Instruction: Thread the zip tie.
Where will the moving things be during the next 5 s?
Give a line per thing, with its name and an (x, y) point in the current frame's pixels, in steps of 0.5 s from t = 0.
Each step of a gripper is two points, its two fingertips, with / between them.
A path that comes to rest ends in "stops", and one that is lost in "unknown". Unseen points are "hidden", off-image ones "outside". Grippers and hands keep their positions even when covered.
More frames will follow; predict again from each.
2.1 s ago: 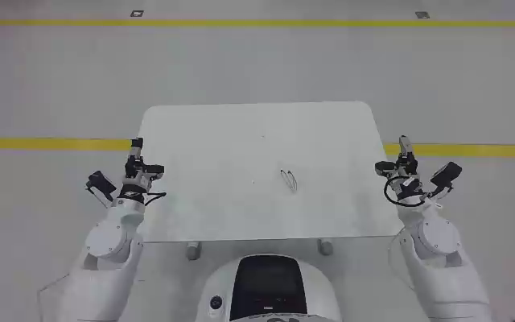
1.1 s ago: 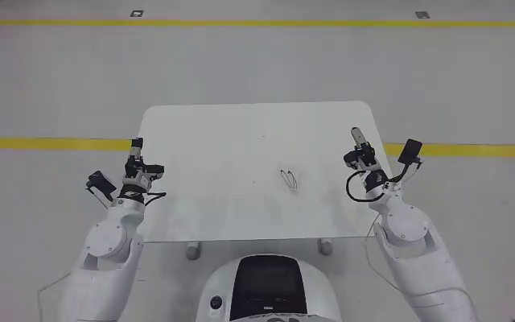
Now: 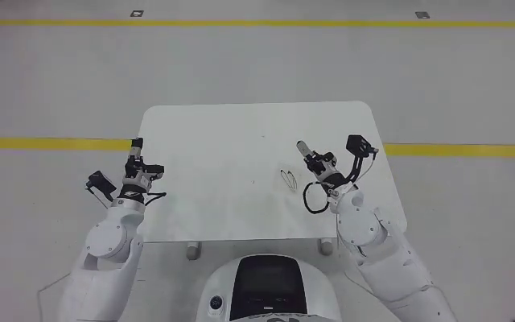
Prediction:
robot's right gripper: (297, 142)/(322, 158) (283, 149)/(317, 157) (274, 162)/(310, 164) (266, 169)/(306, 161) (266, 170)/(306, 159) (266, 175)/(304, 161) (260, 184)/(298, 170) stops

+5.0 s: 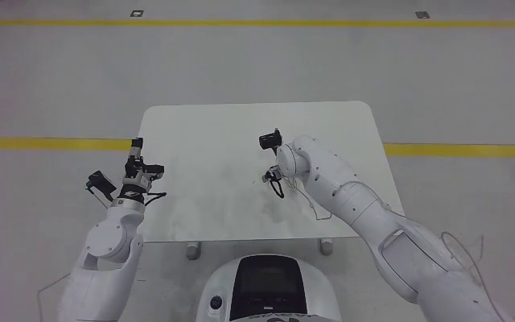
black zip tie: (286, 180) (286, 180) (286, 180) (286, 180) (286, 180) (286, 180) (286, 180) (285, 180) (285, 178) (284, 172) (282, 170)
robot's right gripper: (260, 181)/(297, 170) (264, 177)/(299, 166) (274, 177)/(290, 172) (279, 179)/(287, 176) (282, 178)/(283, 178) (279, 179)/(285, 177) (280, 179)/(285, 178) (283, 180)/(283, 180) (283, 177)/(283, 177) (281, 171)/(281, 171) (278, 169)/(279, 169)

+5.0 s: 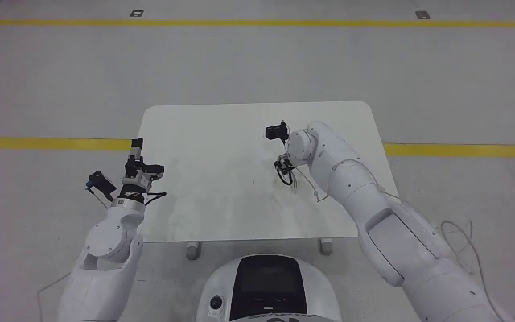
black zip tie: (282, 170) (272, 168) (262, 162) (254, 147) (253, 146) (251, 145) (244, 144) (237, 144) (234, 146) (232, 150) (232, 151)
robot's left gripper: (156, 167)/(137, 139) (156, 167)/(137, 139) (156, 167)/(137, 139) (156, 167)/(137, 139) (156, 167)/(137, 139) (181, 171)/(161, 142) (203, 174)/(194, 146) (214, 170)/(203, 144) (217, 169)/(207, 143) (223, 164)/(212, 140) (224, 162)/(213, 138)
robot's right gripper: (278, 169)/(279, 169) (265, 163)/(265, 163) (257, 156)/(258, 156) (254, 140)/(254, 140) (254, 139)/(254, 139) (252, 138)/(252, 138) (242, 136)/(242, 136) (239, 137)/(239, 137) (237, 139)/(237, 139) (236, 143)/(236, 144) (235, 146)/(235, 146)

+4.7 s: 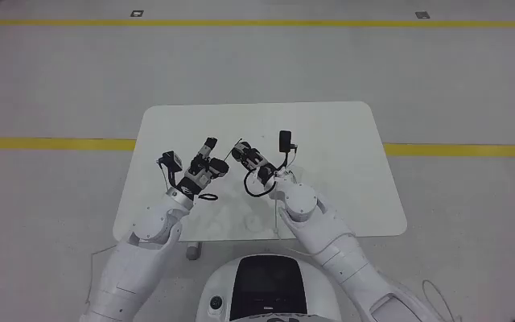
black zip tie: (231, 151) (233, 151) (233, 152) (232, 153) (232, 154) (230, 154) (228, 156) (226, 157) (219, 166) (222, 173) (223, 176)
robot's left gripper: (223, 163)/(211, 139) (224, 162)/(214, 138) (226, 161)/(220, 143) (227, 156)/(226, 150) (227, 155)/(227, 155) (226, 154)/(226, 153) (222, 155)/(221, 154) (221, 157)/(221, 157) (213, 166)/(213, 165) (216, 171)/(216, 171) (219, 175)/(219, 175)
robot's right gripper: (236, 144)/(236, 144) (237, 145)/(237, 146) (238, 146)/(238, 146) (236, 147)/(236, 148) (237, 147)/(237, 148) (234, 142)/(240, 151) (238, 137)/(248, 162) (239, 137)/(248, 162) (241, 141)/(245, 171) (243, 142)/(244, 175) (244, 144)/(243, 181)

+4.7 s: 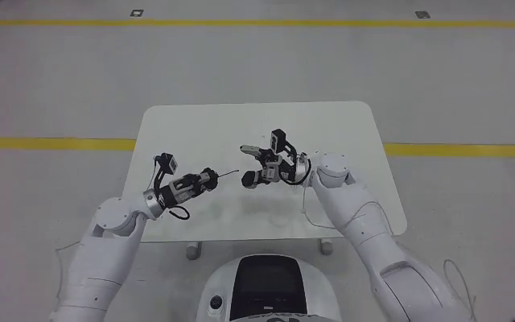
black zip tie: (223, 175) (224, 176) (225, 177) (226, 176) (226, 175) (226, 173) (223, 177) (220, 182) (218, 185) stops
robot's left gripper: (216, 174)/(216, 174) (217, 175)/(217, 175) (216, 177)/(216, 177) (216, 177)/(216, 177) (216, 177)/(216, 177) (216, 186)/(210, 168) (218, 194)/(207, 169) (221, 194)/(210, 169) (223, 196)/(213, 173) (224, 190)/(220, 178) (224, 188)/(222, 181)
robot's right gripper: (243, 145)/(243, 182) (246, 145)/(243, 182) (240, 157)/(240, 179) (237, 168)/(237, 175) (237, 172)/(237, 172) (239, 165)/(239, 166) (236, 166)/(236, 167) (232, 171)/(232, 171) (228, 178)/(228, 178) (229, 179)/(229, 180) (228, 184)/(228, 185)

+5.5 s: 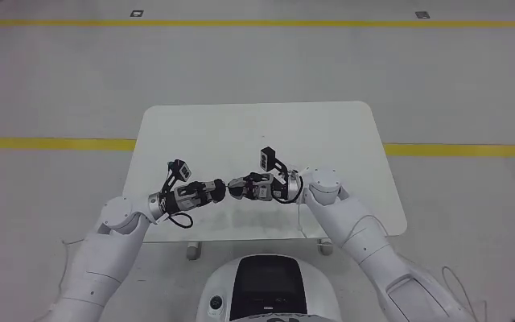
black zip tie: (214, 188) (213, 188) (213, 188) (204, 179) (194, 170) (188, 165) stops
robot's left gripper: (225, 187)/(224, 183) (225, 186)/(224, 184) (224, 184)/(224, 184) (222, 183)/(222, 183) (205, 163)/(205, 163) (198, 159)/(198, 159) stops
robot's right gripper: (228, 185)/(228, 185) (227, 185)/(227, 186) (230, 176)/(231, 182) (247, 152)/(243, 188) (248, 152)/(243, 188) (260, 147)/(261, 177) (260, 163)/(280, 181) (260, 160)/(285, 175) (250, 158)/(283, 168) (253, 157)/(287, 165) (264, 168)/(303, 163)

